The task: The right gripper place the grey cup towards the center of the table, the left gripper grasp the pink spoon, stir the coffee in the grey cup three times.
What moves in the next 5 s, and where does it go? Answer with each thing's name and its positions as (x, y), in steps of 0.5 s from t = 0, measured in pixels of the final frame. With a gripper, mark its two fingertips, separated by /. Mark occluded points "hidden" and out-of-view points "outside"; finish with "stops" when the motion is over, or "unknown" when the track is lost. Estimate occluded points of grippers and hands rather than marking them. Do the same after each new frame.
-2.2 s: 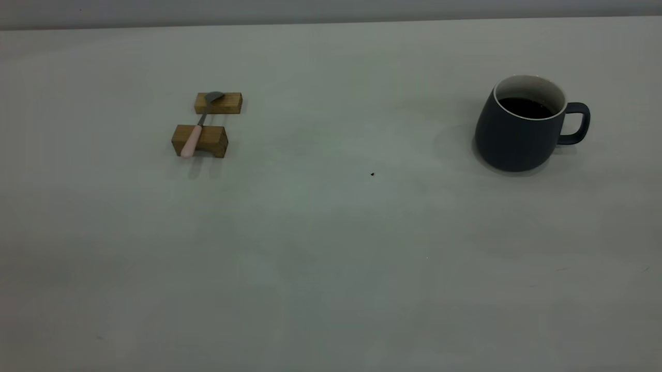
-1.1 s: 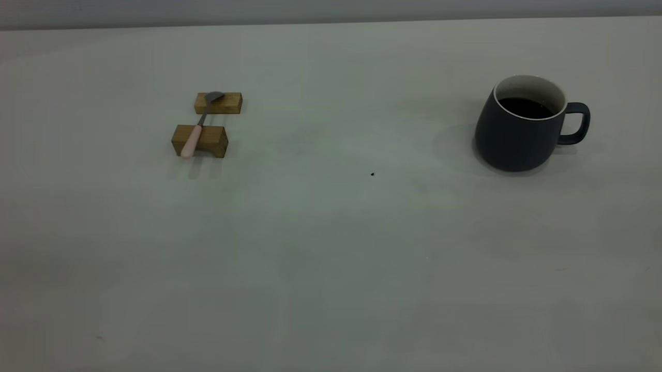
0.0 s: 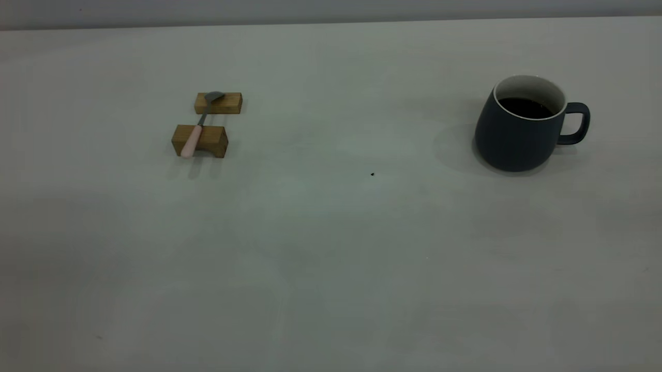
dark grey cup: (524, 123) (524, 123) (524, 123) (524, 123) (522, 122) (495, 122) (448, 121) (407, 121) (367, 121) (351, 121) (351, 121)
robot's right gripper: outside outside (658, 76)/outside (614, 139)/(620, 103) (595, 135)/(600, 102) (538, 143)/(541, 110) (484, 150)/(487, 116) (431, 149)/(437, 115) (383, 143)/(389, 109) (402, 77)/(428, 63) outside

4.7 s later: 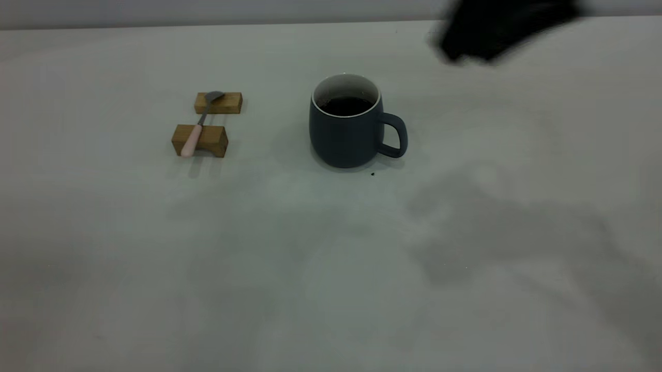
robot's left gripper: outside outside outside outside outside outside outside (37, 85)/(98, 80) (128, 117)/(179, 117) (161, 141)/(206, 142) (168, 162)/(211, 164)
robot's right gripper: (440, 47)/(472, 50) outside outside outside stops

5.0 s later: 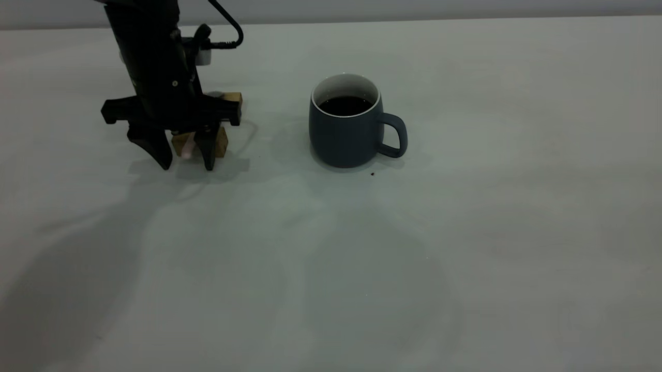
pink-handled spoon: (201, 124) (201, 124) (201, 62) (273, 19) (326, 8) (349, 23) (362, 54) (364, 80) (360, 81) (355, 92) (362, 93)
robot's left gripper: (169, 163)/(212, 164) (180, 164)/(201, 165) (200, 98)/(211, 96) (315, 34)/(324, 25) outside outside outside (410, 31)/(408, 27) (390, 24)/(387, 21) (411, 54)/(410, 50) (389, 38)/(386, 33)

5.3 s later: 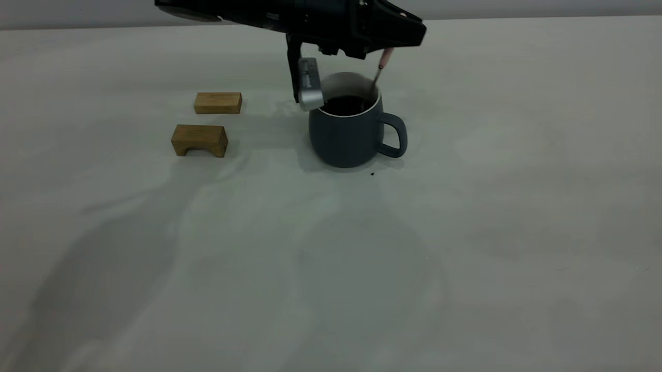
pink-handled spoon: (372, 87) (366, 91) (360, 95) (346, 108) (337, 103) (350, 96) (359, 91) stops
robot's left gripper: (422, 37)/(420, 31) (379, 57)/(378, 53) (407, 53)/(405, 48) (390, 79)/(390, 74) (378, 72)/(378, 67) (373, 86)/(380, 64) (277, 84)/(317, 53) outside outside outside outside

